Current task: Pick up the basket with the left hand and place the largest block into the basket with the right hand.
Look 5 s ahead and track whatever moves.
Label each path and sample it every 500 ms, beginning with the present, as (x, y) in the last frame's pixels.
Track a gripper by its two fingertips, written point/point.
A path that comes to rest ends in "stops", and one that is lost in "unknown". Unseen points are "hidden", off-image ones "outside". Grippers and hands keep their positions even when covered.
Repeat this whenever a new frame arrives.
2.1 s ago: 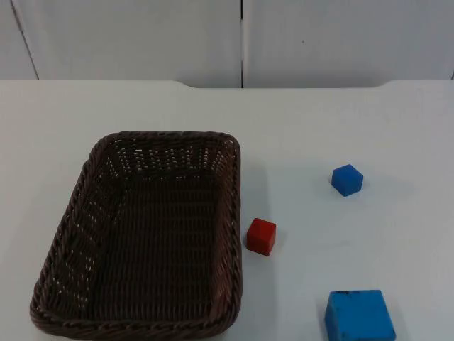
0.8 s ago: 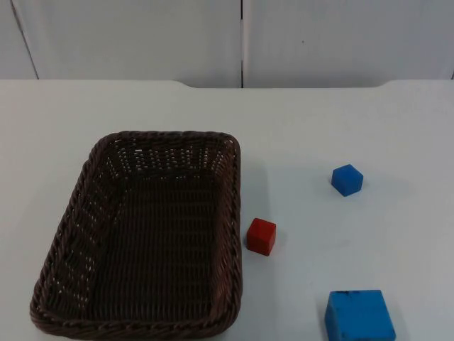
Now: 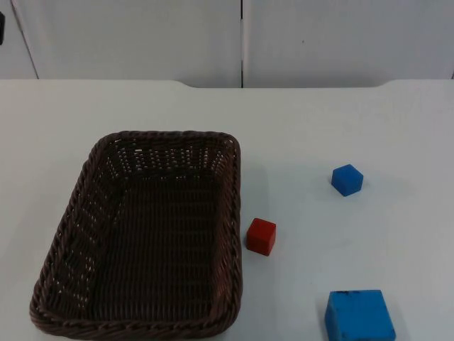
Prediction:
dark brown wicker basket: (145, 237) (145, 237) (145, 237) (145, 237) (145, 237) (146, 226) (147, 213) (149, 199) (129, 211) (108, 223) (100, 227)
left gripper: (1, 32)/(0, 53) (67, 73)/(0, 91) (106, 128)/(19, 141) (121, 176)/(41, 186) (132, 199)/(59, 209) (125, 197)/(69, 203) (114, 188)/(77, 191) (104, 179)/(85, 179) (72, 190)/(53, 191) (41, 202)/(21, 203) (29, 206)/(9, 207)

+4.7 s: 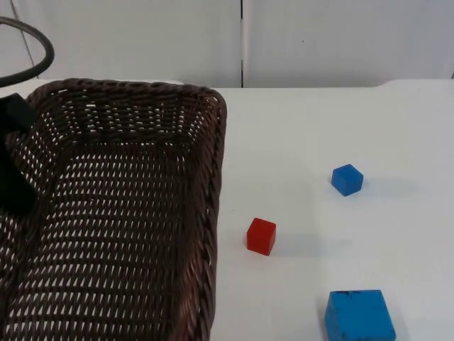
large blue cube: (360, 320) (360, 320) (360, 320) (360, 320) (360, 320) (360, 320) (360, 320) (360, 320) (360, 320) (355, 318) (391, 272)
right gripper: outside outside outside outside outside (396, 295)/(428, 195) (379, 314)/(403, 213) (361, 336)/(375, 247) (360, 340)/(370, 283) (357, 340)/(365, 298) (396, 302)/(407, 253)

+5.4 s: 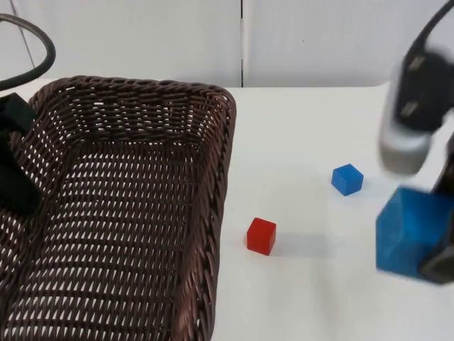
large blue cube: (420, 235) (451, 157) (443, 158) (436, 158) (323, 110) (194, 91) (143, 134) (147, 160) (155, 191) stops
right gripper: (428, 272)/(441, 218) (453, 198)/(453, 146) (448, 199)/(453, 145) (443, 200)/(453, 143) (321, 148)/(352, 95) (194, 120)/(214, 75) (145, 161)/(158, 118) (150, 180)/(159, 134) (174, 183)/(176, 119) (258, 115)/(278, 65) (342, 48)/(380, 11)

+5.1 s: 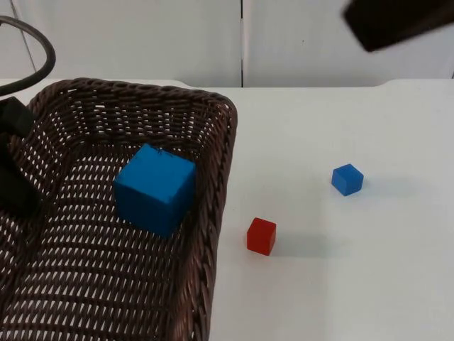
dark brown wicker basket: (103, 229) (104, 227) (109, 232) (123, 202) (128, 202) (128, 202) (128, 202) (132, 203) stops
large blue cube: (155, 190) (157, 191) (161, 197) (172, 178) (178, 177) stops
left gripper: (33, 208)/(13, 210) (34, 205)/(14, 207) (53, 212)/(35, 213) (84, 190)/(69, 190) (116, 167)/(57, 180) (113, 192)/(41, 208) (109, 215)/(26, 236) (83, 149)/(5, 170) outside outside outside

